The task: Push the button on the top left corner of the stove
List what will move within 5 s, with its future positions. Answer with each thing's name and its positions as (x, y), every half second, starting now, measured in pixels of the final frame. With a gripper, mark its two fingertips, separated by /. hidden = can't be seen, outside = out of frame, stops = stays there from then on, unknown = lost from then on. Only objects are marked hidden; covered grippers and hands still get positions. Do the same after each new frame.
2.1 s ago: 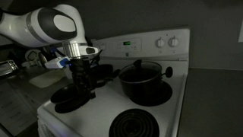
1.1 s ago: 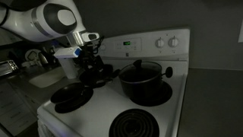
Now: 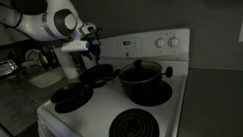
gripper: (99, 59)/(92, 59) (96, 58)/(95, 58) (96, 58)/(95, 58) (96, 57)/(96, 57) (92, 53)/(92, 53) (92, 53)/(92, 53) (94, 51)/(94, 51) (91, 51)/(91, 51) (90, 47)/(90, 47) (93, 43)/(93, 43) (95, 43)/(95, 43)

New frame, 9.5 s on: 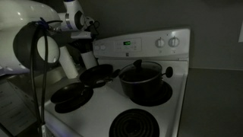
gripper: (91, 44)/(91, 44) (94, 45)/(94, 45) (94, 46)/(94, 46) (94, 45)/(94, 45) (93, 44)/(93, 44) (95, 44)/(95, 44) (95, 45)/(95, 45) (95, 44)/(95, 44) (94, 40)/(94, 40) (90, 38)/(90, 38) (88, 38)/(88, 38)

